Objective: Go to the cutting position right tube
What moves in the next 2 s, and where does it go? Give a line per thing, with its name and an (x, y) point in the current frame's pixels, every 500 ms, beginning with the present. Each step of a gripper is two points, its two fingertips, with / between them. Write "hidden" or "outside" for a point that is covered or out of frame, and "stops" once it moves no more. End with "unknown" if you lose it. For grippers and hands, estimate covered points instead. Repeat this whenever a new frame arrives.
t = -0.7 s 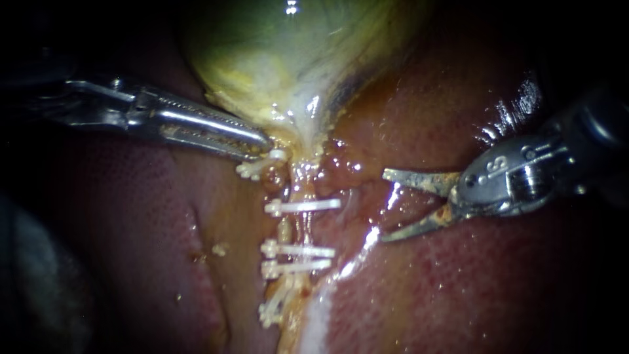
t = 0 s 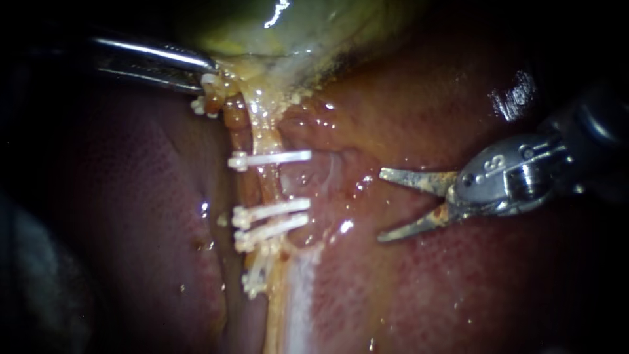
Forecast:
right gripper: (380, 173)/(378, 239) (332, 159)/(322, 223) (298, 151)/(272, 210) (266, 158)/(238, 210) (234, 168)/(208, 213)

